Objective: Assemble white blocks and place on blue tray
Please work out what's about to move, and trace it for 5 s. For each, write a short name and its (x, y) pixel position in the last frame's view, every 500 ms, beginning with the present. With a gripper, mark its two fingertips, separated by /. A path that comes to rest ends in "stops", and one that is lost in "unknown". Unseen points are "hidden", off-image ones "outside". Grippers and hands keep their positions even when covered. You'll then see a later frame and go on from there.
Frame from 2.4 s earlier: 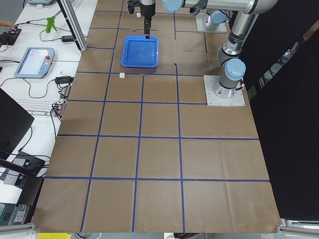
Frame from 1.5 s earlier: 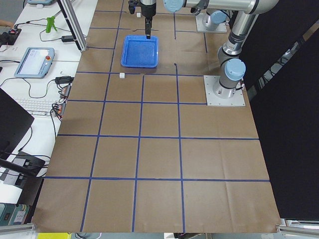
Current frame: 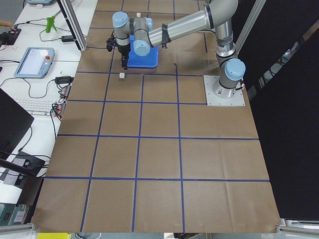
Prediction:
white block: (122, 76) (122, 76) (122, 76) (122, 76) (122, 73) (121, 70) (127, 62) (134, 55) (141, 53) stops
white block: (139, 15) (139, 15) (139, 15) (139, 15) (139, 15) (139, 15) hidden hidden (139, 7) stops
robot's left gripper: (126, 68)/(128, 58) (124, 76)/(125, 66) (123, 81)/(124, 71) (123, 81)/(124, 74) (123, 79)/(124, 76) (123, 72)/(124, 69) (128, 58)/(131, 56) (132, 53)/(136, 52) (139, 54)/(143, 54) stops
robot's right gripper: outside outside (143, 8)/(133, 7) (146, 13)/(136, 13) (146, 15)/(137, 15) (144, 16)/(138, 15) (142, 14)/(138, 14) (140, 9)/(136, 9) stops

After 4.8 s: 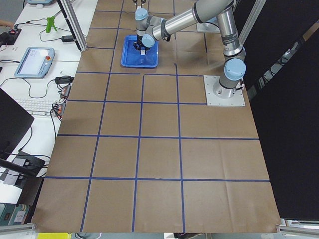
white block: (139, 7) hidden hidden hidden (138, 21) (139, 40) (140, 44) (142, 47) (143, 49) stops
robot's left gripper: (142, 54)/(146, 54) (139, 54)/(145, 54) (137, 48)/(146, 49) (139, 42)/(149, 42) (142, 41)/(153, 39) (143, 39)/(153, 34) (145, 36)/(151, 28) (146, 35)/(147, 26) stops
robot's right gripper: (142, 10)/(138, 9) (142, 10)/(138, 10) (142, 10)/(138, 10) (143, 15)/(138, 15) (141, 26)/(137, 26) (142, 40)/(138, 40) (143, 47)/(139, 47) (144, 49)/(140, 49) stops

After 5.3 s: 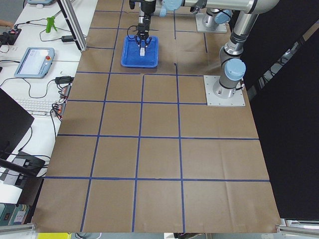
robot's right gripper: (145, 51)/(141, 50) (146, 51)/(141, 50) (146, 51)/(142, 51) (146, 51)/(142, 51) (146, 51)/(141, 50) (145, 48)/(137, 47) (141, 36)/(130, 33) (140, 22)/(132, 17) (145, 8)/(141, 2) outside outside

